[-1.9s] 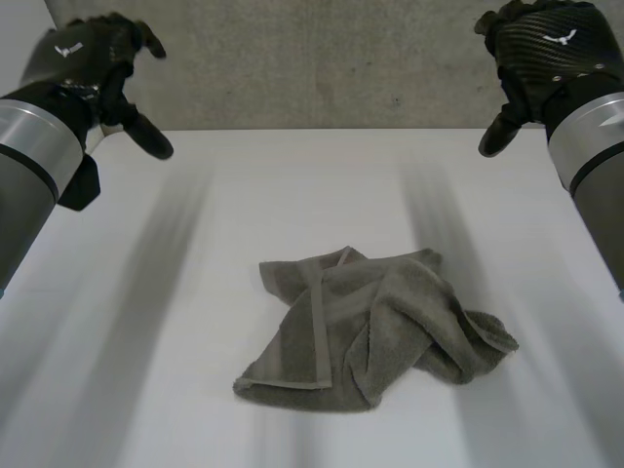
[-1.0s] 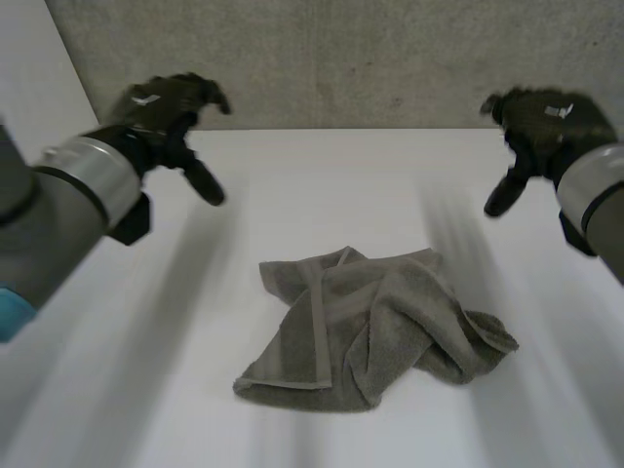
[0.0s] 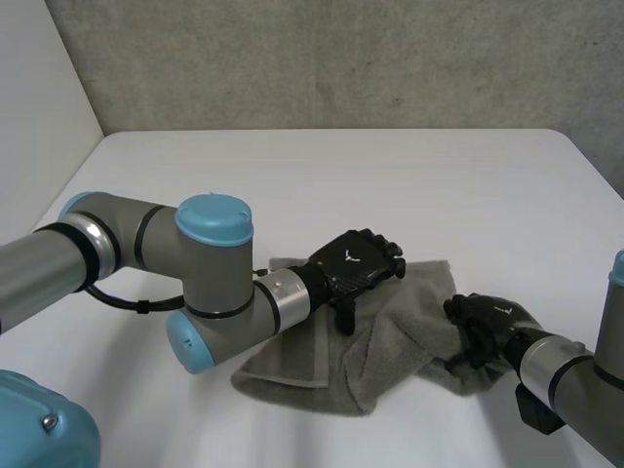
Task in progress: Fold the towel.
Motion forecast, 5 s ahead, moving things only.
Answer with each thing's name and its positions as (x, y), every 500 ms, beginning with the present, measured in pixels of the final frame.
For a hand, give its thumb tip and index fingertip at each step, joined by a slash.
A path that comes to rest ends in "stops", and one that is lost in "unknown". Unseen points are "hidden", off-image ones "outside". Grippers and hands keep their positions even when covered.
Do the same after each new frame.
gray towel: (372, 335) (375, 307) (375, 73) (327, 202) (301, 282) (310, 287) (320, 292) (309, 288) (299, 284) (293, 284) (303, 300)
left robot hand: (347, 331)/(401, 275) (345, 308)/(384, 269) (293, 86)/(307, 34) (249, 192)/(261, 147) (230, 260)/(248, 215) (250, 273)/(285, 216) (269, 286)/(321, 216) (259, 279)/(297, 223) (248, 272)/(274, 230) (241, 269)/(258, 236) (246, 279)/(269, 244)
right robot hand: (467, 359)/(448, 312) (453, 306)/(428, 257) (478, 83)/(468, 44) (408, 202)/(390, 161) (376, 289)/(351, 240) (403, 330)/(369, 259) (430, 371)/(387, 279) (406, 364)/(368, 285) (382, 358)/(349, 292) (367, 354)/(338, 299) (391, 361)/(355, 309)

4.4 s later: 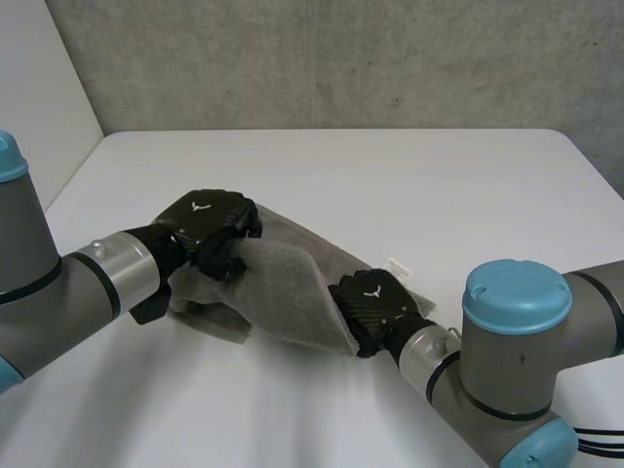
gray towel: (291, 281) (301, 297) (311, 313) (322, 330) (320, 330) (317, 304) (321, 102) (341, 227) (346, 270) (346, 270) (346, 258)
left robot hand: (240, 267)/(255, 235) (245, 277)/(267, 242) (250, 287)/(279, 249) (255, 297)/(291, 256) (247, 294)/(275, 269) (219, 242)/(245, 221) (140, 61)/(161, 45) (191, 225)/(207, 195) (199, 307)/(226, 263) (193, 307)/(211, 286) (164, 279)/(175, 259)
right robot hand: (363, 353)/(334, 297) (386, 360)/(352, 307) (409, 367)/(370, 317) (433, 373)/(387, 327) (439, 368)/(395, 323) (443, 301)/(405, 263) (462, 135)/(422, 85) (467, 283)/(427, 241) (469, 331)/(429, 289) (472, 331)/(438, 291) (500, 321)/(474, 281)

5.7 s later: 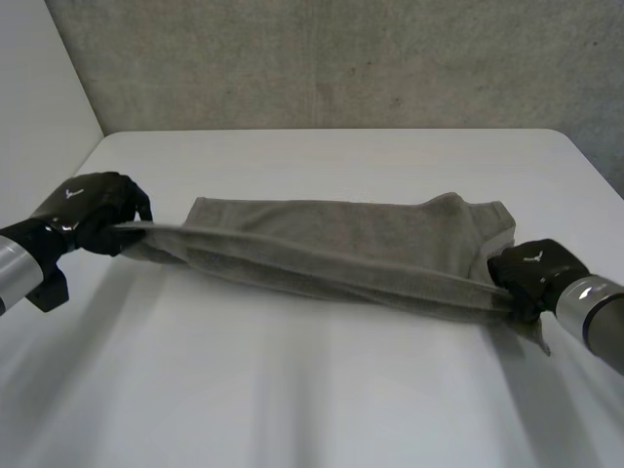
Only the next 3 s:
gray towel: (341, 255) (327, 223) (322, 214) (318, 204) (336, 254) stops
left robot hand: (139, 235)/(148, 221) (137, 166)/(143, 146) (122, 163)/(128, 140) (108, 160)/(112, 134) (158, 203)/(167, 182) (171, 238)/(181, 190) (174, 254)/(184, 186)
right robot hand: (519, 317)/(495, 276) (522, 205)/(493, 176) (542, 203)/(509, 166) (561, 200)/(525, 156) (512, 229)/(477, 183) (496, 240)/(462, 171) (506, 243)/(479, 161)

